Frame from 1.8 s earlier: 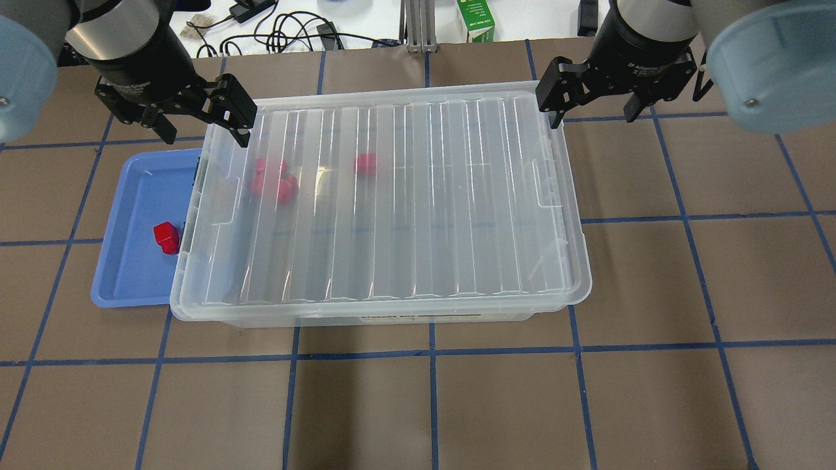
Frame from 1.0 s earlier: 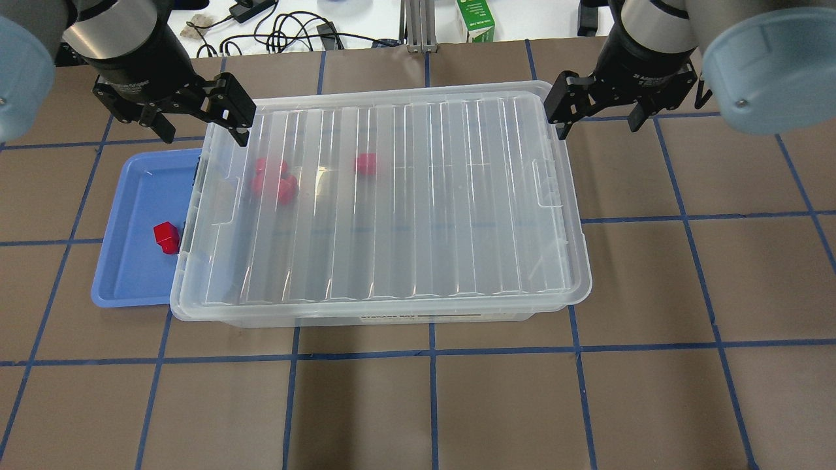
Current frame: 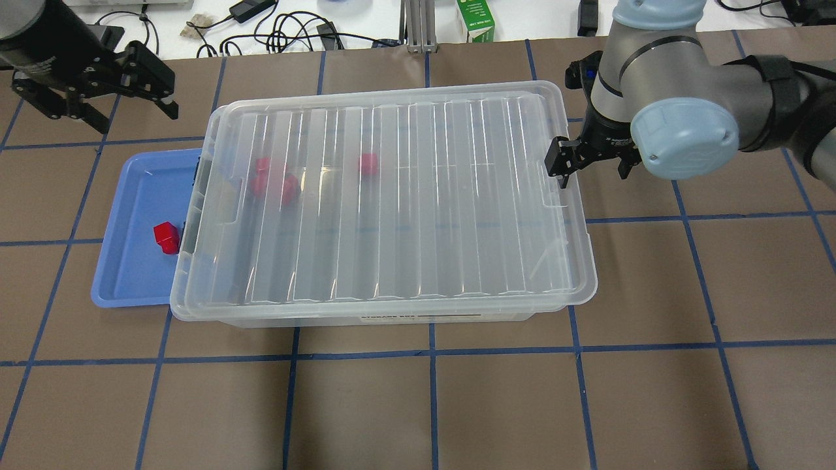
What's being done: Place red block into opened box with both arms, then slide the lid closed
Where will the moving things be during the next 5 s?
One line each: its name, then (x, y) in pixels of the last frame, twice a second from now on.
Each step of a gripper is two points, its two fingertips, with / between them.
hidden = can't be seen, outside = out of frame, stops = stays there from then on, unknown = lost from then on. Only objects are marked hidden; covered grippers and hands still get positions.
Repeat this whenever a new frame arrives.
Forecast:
clear plastic lid: (385, 200) (420, 197) (464, 194) (502, 192) (513, 191) stops
red block: (166, 238) (166, 238) (166, 238) (166, 238) (166, 238) (154, 224) (139, 207) (159, 189) (208, 194) (251, 224) (272, 248)
robot's left gripper: (111, 128)/(175, 115) (67, 175)/(121, 158) (102, 223)/(146, 203) (129, 241)/(170, 220) (142, 248)/(181, 226) (158, 244)/(180, 231) (147, 219)/(162, 211) (141, 186)/(158, 178) (213, 193)/(233, 189) (250, 229)/(268, 226) (266, 250)/(284, 246)
robot's right gripper: (561, 186)/(617, 178) (591, 182)/(648, 172) (634, 175)/(694, 167) (672, 172)/(733, 166) (683, 173)/(745, 166) (686, 167)/(748, 161) (681, 124)/(749, 121) (611, 111)/(683, 106) (581, 129)/(651, 125) stops

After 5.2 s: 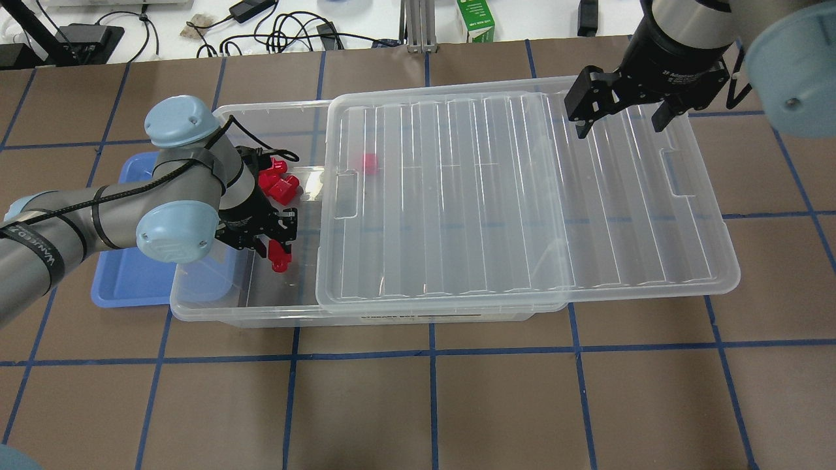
clear plastic lid: (515, 191) (515, 191) (515, 191) (515, 191) (513, 191) (492, 192) (449, 195) (410, 198) (393, 200) stops
robot's left gripper: (267, 252)/(286, 249) (248, 226)/(291, 218) (213, 180)/(270, 171) (190, 167)/(254, 157) (187, 167)/(251, 164) (179, 170)/(245, 166) (175, 166)/(242, 163) stops
robot's right gripper: (581, 132)/(651, 127) (618, 119)/(688, 112) (751, 137)/(817, 127) (737, 182)/(793, 176) (713, 187)/(767, 184) (678, 185)/(732, 182) (637, 185)/(691, 182) (594, 188)/(648, 183) (581, 189)/(635, 183) (580, 145)/(639, 137) (571, 118)/(641, 109)

